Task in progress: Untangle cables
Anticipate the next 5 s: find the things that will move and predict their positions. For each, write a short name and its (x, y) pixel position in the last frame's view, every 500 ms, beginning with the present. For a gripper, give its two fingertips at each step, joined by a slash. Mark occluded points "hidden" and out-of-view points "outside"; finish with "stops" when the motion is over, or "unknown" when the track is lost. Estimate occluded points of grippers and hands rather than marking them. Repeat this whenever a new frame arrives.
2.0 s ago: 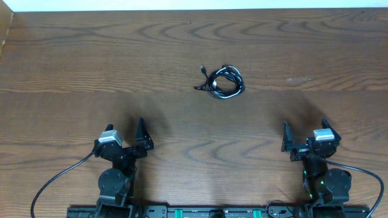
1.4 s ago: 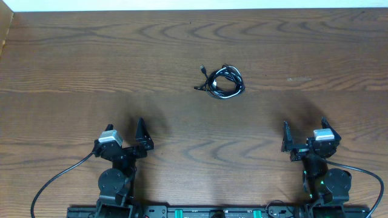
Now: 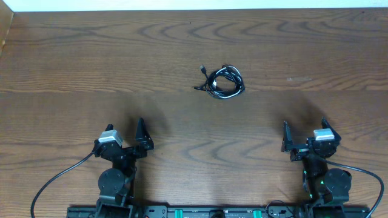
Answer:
robot's left gripper: (114, 125)/(143, 120) (114, 125)/(143, 120) (114, 125)/(143, 120) (114, 125)/(143, 120) (114, 125)/(143, 120) (112, 123)/(142, 118) (105, 117)/(139, 114) (135, 91)/(167, 90) (165, 95)/(193, 91) (188, 97)/(189, 97) (192, 97)/(207, 91)

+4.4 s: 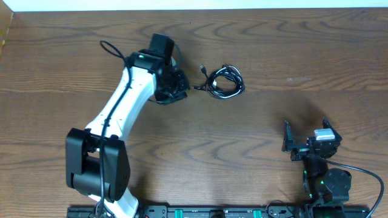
robot's left gripper: (186, 96)/(187, 96) (190, 98)/(202, 93) (203, 94)/(219, 88) (207, 101)/(224, 95) (195, 100)/(199, 98) (184, 102)/(197, 93) (208, 107)/(225, 94) (208, 105)/(222, 93) (209, 103)/(224, 91) (207, 104)/(222, 94) (208, 104)/(220, 96)

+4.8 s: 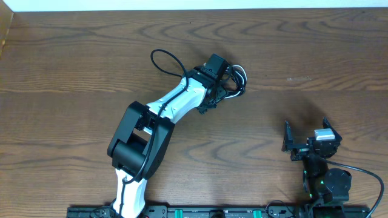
black cable: (227, 81) (225, 84) (222, 88) (218, 88) (214, 89) (210, 90) (207, 92) (205, 94) (206, 94) (201, 89) (196, 83)
white cable: (232, 81) (229, 85) (227, 88) (222, 89) (218, 90) (213, 90) (211, 93) (209, 95) (210, 95) (205, 88) (199, 82)
robot's left gripper: (207, 105)/(221, 95) (212, 101)/(216, 99) (207, 96)/(208, 95) (194, 89)/(195, 89) (188, 91)/(201, 86) (188, 95)/(202, 92) (189, 100)/(202, 97) (190, 93)/(205, 95) (205, 101)/(218, 108) (213, 102)/(213, 102) (205, 82)/(206, 82)
robot's right gripper: (287, 122)/(322, 119) (287, 122)/(322, 119) (288, 120)/(323, 116) (284, 109)/(319, 100) (250, 88)/(268, 76) (222, 98)/(233, 95) (213, 100)/(226, 98) (231, 94)/(246, 98) (231, 94)/(246, 98) (225, 96)/(241, 99) (221, 93)/(236, 96)

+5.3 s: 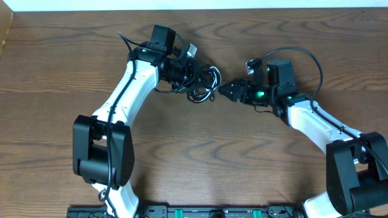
black cable: (202, 85) (206, 87) (212, 91) (214, 95) (214, 94) stops
white cable: (206, 84) (209, 85) (215, 90) (218, 94) stops
robot's left gripper: (210, 83)/(211, 83) (214, 85)/(215, 85) (219, 89)/(220, 89) (222, 92)/(223, 92) (222, 92)/(223, 91) (208, 94)/(209, 94) (199, 89)/(205, 87) (206, 90)/(213, 86) (211, 91)/(212, 91) (207, 92)/(208, 91) (203, 93)/(204, 92)
robot's right gripper: (219, 89)/(231, 93) (220, 79)/(229, 87) (220, 74)/(230, 84) (221, 85)/(231, 94) (224, 91)/(224, 91) stops

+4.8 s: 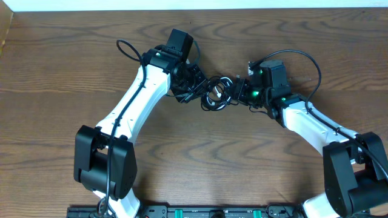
robot's left gripper: (205, 92)/(206, 91) (199, 92)/(200, 92) (207, 97)/(211, 93) (214, 98)/(214, 97) (216, 98)/(217, 97) (215, 97)/(217, 95) (216, 103)/(223, 96) (224, 98)/(227, 95) (227, 95)/(227, 95) (223, 93)/(228, 89) (228, 100)/(234, 96)

